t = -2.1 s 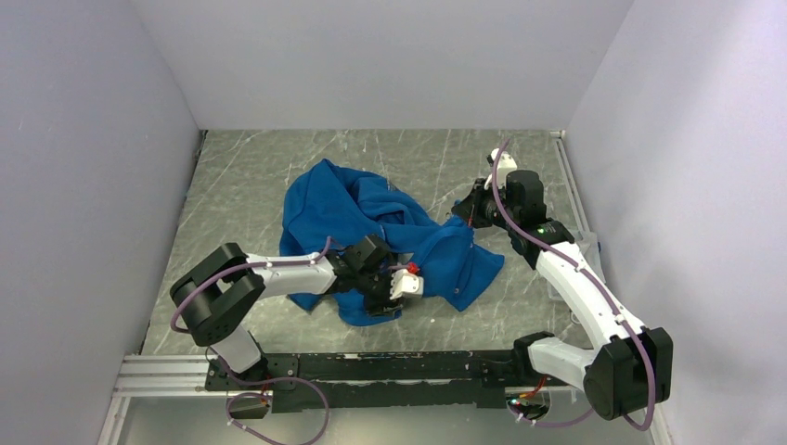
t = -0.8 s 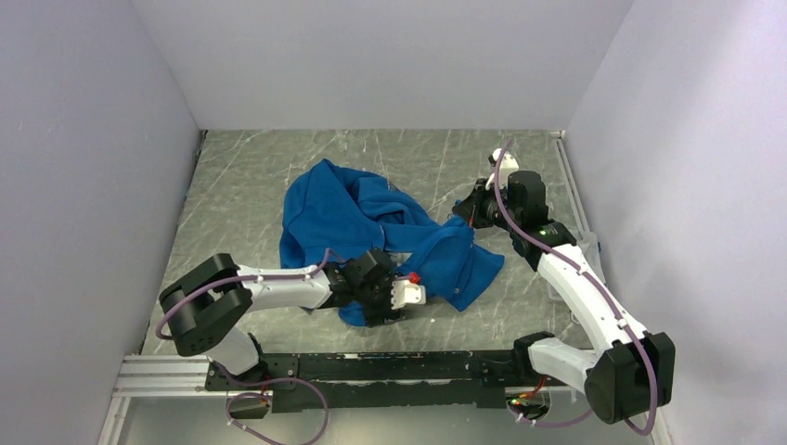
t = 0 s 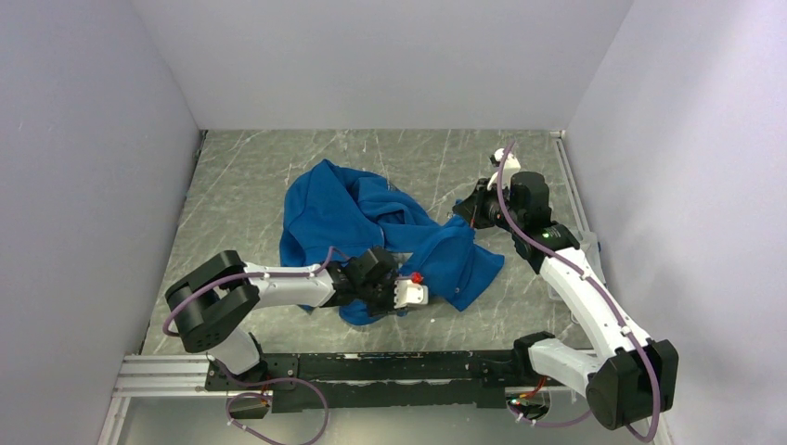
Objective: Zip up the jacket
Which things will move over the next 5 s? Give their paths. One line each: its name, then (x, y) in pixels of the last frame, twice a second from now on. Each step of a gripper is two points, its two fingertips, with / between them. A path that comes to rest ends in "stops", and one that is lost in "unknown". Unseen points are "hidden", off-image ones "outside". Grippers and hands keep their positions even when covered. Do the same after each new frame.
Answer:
robot's left gripper: (396, 305)/(395, 313) (382, 259)/(382, 259) (341, 166)/(341, 166) (346, 202)/(346, 202) (360, 222)/(360, 222) (362, 220)/(362, 220) (361, 209)/(361, 209) stops
robot's right gripper: (457, 207)/(457, 207) (463, 205)/(463, 205) (392, 184)/(392, 184) (373, 224)/(373, 224) (388, 235)/(388, 235) (384, 235)/(384, 235) (380, 225)/(380, 225) (380, 215)/(380, 215) stops

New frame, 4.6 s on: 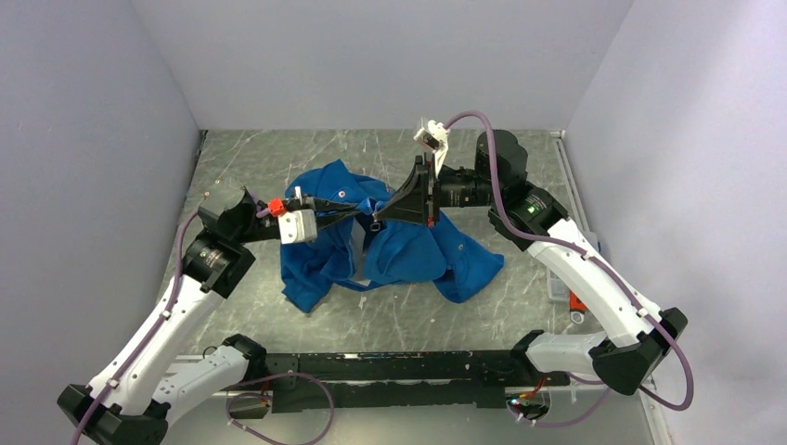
robot's left gripper: (363, 207)/(363, 207) (364, 208)/(364, 208) (364, 211)/(364, 211) (365, 212)/(365, 212) (364, 213)/(364, 213) (365, 217)/(365, 217) (366, 224)/(366, 224) (366, 233)/(366, 233) (366, 241)/(366, 241) (367, 222)/(365, 250) (365, 209)/(368, 241)

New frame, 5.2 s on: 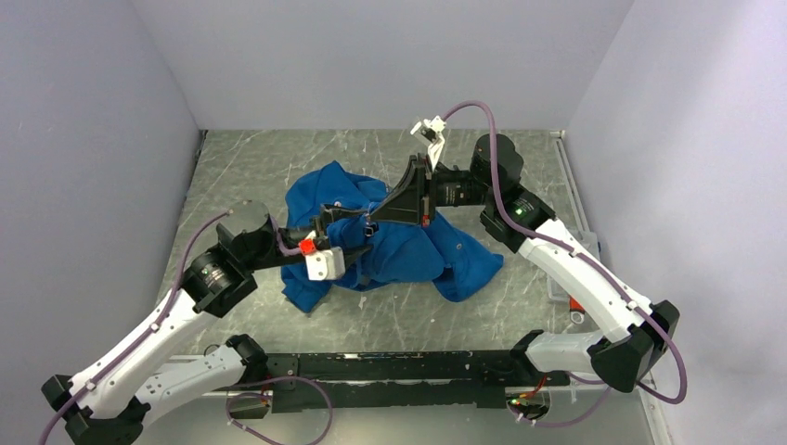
robot's left gripper: (369, 212)/(373, 242) (359, 194)/(366, 218) (360, 194)/(365, 213) (363, 196)/(367, 209) (368, 194)/(378, 220) (374, 193)/(382, 213) (378, 199)/(378, 199) (372, 211)/(372, 211) (367, 204)/(369, 209) (355, 196)/(362, 209) (349, 180)/(365, 209)
robot's right gripper: (369, 215)/(369, 215) (368, 209)/(368, 208) (369, 198)/(369, 197) (377, 193)/(377, 192) (377, 186)/(377, 186) (378, 186)/(378, 185) (382, 186)/(383, 186) (381, 192)/(382, 192) stops

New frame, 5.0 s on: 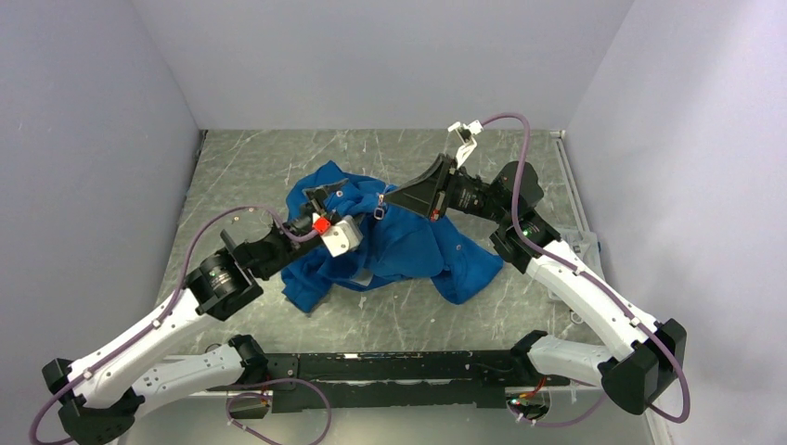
robot's left gripper: (348, 180)/(365, 209) (369, 188)/(385, 224) (362, 182)/(380, 217) (334, 177)/(354, 211) (328, 178)/(347, 207) (349, 175)/(363, 200) (364, 179)/(368, 189) (371, 178)/(375, 187) (374, 195)/(374, 195) (376, 207)/(376, 207) (378, 221)/(378, 221)
robot's right gripper: (384, 195)/(384, 195) (380, 186)/(380, 186) (383, 181)/(383, 180) (384, 179)/(384, 179) (383, 187)/(383, 187) (382, 186)/(383, 186) (382, 186)/(383, 186) (382, 186)/(383, 186) (381, 190)/(381, 190) (381, 203)/(381, 203) (384, 215)/(384, 215)

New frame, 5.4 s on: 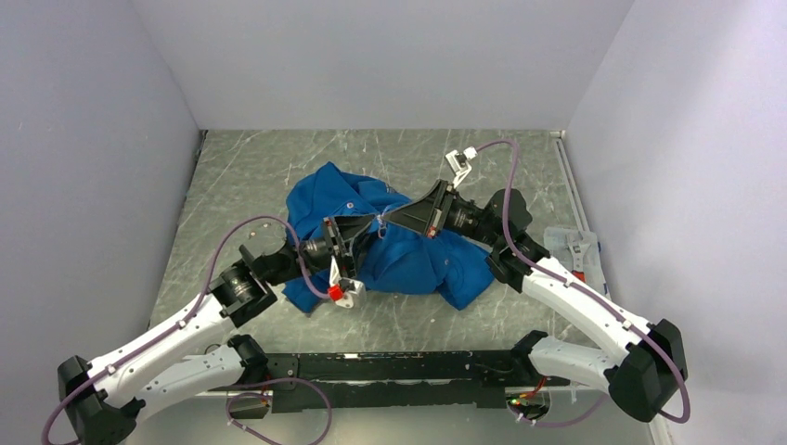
robot's left gripper: (377, 217)/(378, 221) (373, 201)/(374, 208) (373, 207)/(374, 212) (375, 214)/(375, 214) (375, 223)/(375, 224) (372, 209)/(372, 213) (373, 215)/(373, 218) (374, 216)/(374, 216) (371, 229)/(371, 229) (366, 228)/(366, 228) (365, 230)/(365, 230)
robot's right gripper: (384, 214)/(384, 214) (385, 208)/(385, 208) (384, 209)/(384, 209) (384, 209)/(384, 209) (383, 214)/(383, 214) (385, 208)/(385, 208) (381, 209)/(382, 209) (381, 208)/(381, 209) (381, 215)/(381, 215) (381, 218)/(387, 216) (392, 229)/(404, 214)

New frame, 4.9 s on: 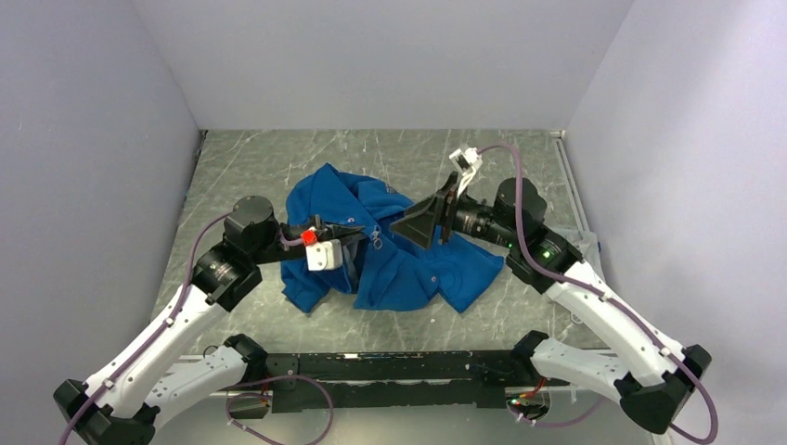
robot's right gripper: (390, 225)/(404, 210) (379, 262)/(391, 239) (380, 255)/(390, 239) (371, 252)/(380, 238) (374, 246)/(379, 238) (380, 245)/(385, 238) (379, 249)/(384, 242) (376, 251)/(385, 240) (383, 243)/(383, 242) (384, 241)/(384, 241) (383, 228)/(383, 228)

